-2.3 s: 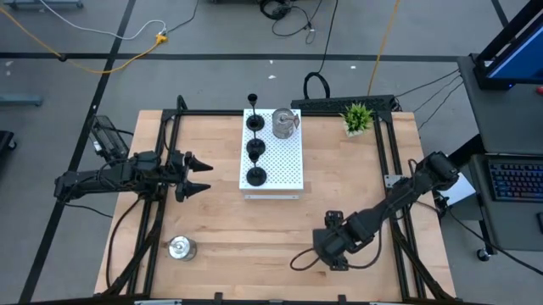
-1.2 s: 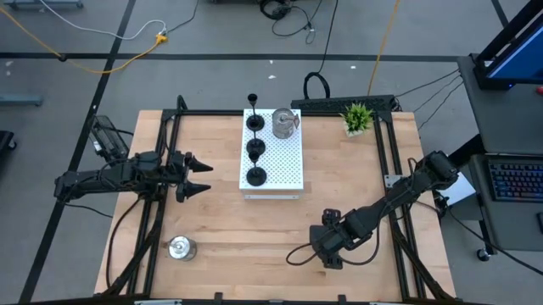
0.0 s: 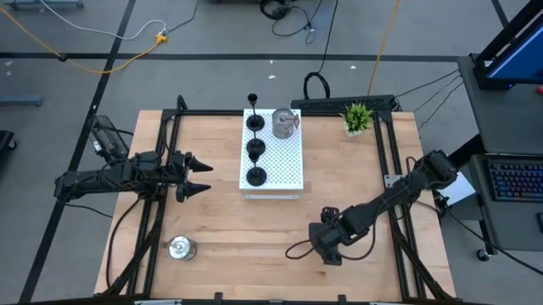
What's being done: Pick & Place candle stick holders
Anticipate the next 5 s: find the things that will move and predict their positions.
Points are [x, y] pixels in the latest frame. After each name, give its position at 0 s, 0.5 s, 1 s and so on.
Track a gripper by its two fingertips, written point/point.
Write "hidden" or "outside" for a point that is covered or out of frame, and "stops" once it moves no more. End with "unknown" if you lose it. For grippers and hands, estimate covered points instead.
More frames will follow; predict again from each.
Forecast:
clear glass candle holder: hidden hidden hidden hidden [313, 205] [301, 169] [289, 149] [285, 149] [285, 147] stops
robot's right gripper: [322, 253]/[323, 230] [322, 255]/[323, 232] [323, 253]/[323, 233] [323, 246]/[324, 226] [311, 213]/[313, 192] [297, 161]/[301, 141] [288, 159]/[290, 139] [282, 159]/[284, 139] [280, 157]/[282, 138] [278, 156]/[279, 135] [278, 153]/[279, 132]

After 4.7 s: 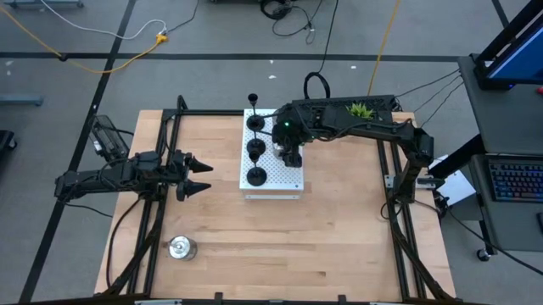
robot's left gripper: [214, 170]/[211, 186] [214, 170]/[211, 186] [214, 170]/[211, 186] [214, 170]/[211, 186] [214, 171]/[211, 185] [212, 170]/[206, 184] [202, 187]/[206, 200] [170, 213]/[189, 223] [170, 218]/[189, 230] [167, 230]/[186, 243] [170, 233]/[190, 246]
robot's right gripper: [279, 155]/[280, 135] [278, 153]/[279, 132] [277, 150]/[278, 128] [278, 138]/[282, 115] [305, 133]/[308, 123] [322, 134]/[322, 134] [333, 138]/[333, 138] [332, 144]/[332, 144] stops

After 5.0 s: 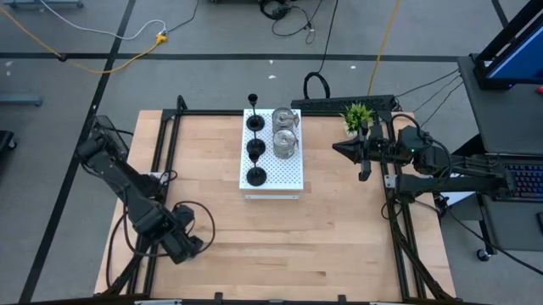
robot's left gripper: [170, 233]/[190, 246] [167, 236]/[188, 248] [171, 240]/[191, 251] [175, 241]/[194, 252] [176, 242]/[193, 255] [177, 242]/[192, 256] [178, 243]/[192, 256] [181, 239]/[195, 255] [177, 241]/[191, 256] [177, 240]/[191, 255] [175, 236]/[187, 253]

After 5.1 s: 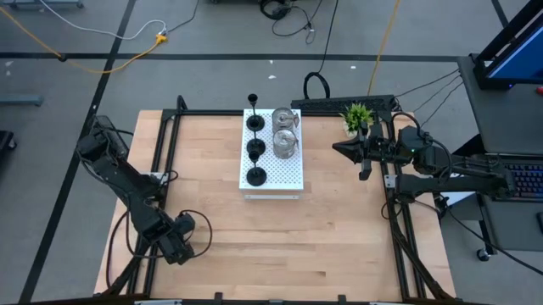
robot's left gripper: [174, 235]/[186, 252] [181, 230]/[192, 246] [169, 235]/[180, 250] [167, 237]/[178, 251] [168, 236]/[179, 251] [170, 231]/[182, 246] [169, 228]/[183, 243] [168, 233]/[183, 250] [161, 233]/[176, 250] [161, 230]/[175, 248] [167, 231]/[181, 249]

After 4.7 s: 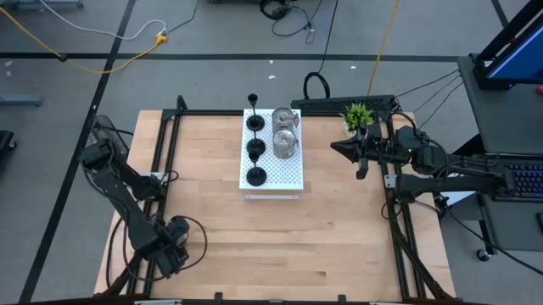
clear glass candle holder: [176, 247] [176, 247] [176, 247] [176, 247] [177, 247] [198, 245] [218, 243] [237, 237] [256, 229] [267, 222] [276, 218]
robot's left gripper: [164, 231]/[178, 249] [168, 231]/[181, 249] [167, 231]/[180, 249] [166, 232]/[178, 251] [172, 236]/[183, 252] [190, 233]/[201, 250] [209, 232]/[220, 248] [230, 229]/[240, 245] [251, 218]/[259, 234] [259, 213]/[268, 231] [268, 211]/[277, 230]
robot's right gripper: [330, 144]/[330, 144] [330, 145]/[330, 145] [330, 145]/[330, 145] [330, 145]/[330, 145] [330, 145]/[330, 145] [331, 144]/[331, 144] [330, 145]/[330, 145] [329, 159]/[329, 159] [315, 184]/[315, 184] [305, 202]/[305, 201] [297, 212]/[295, 199]

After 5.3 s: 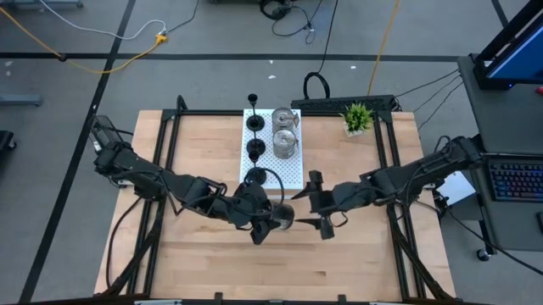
robot's left gripper: [271, 205]/[280, 223] [271, 202]/[281, 221] [271, 201]/[281, 221] [276, 197]/[285, 216] stops
robot's right gripper: [295, 219]/[292, 199] [294, 221]/[291, 198] [294, 222]/[292, 197] [291, 223]/[289, 195] [280, 222]/[278, 195] stops

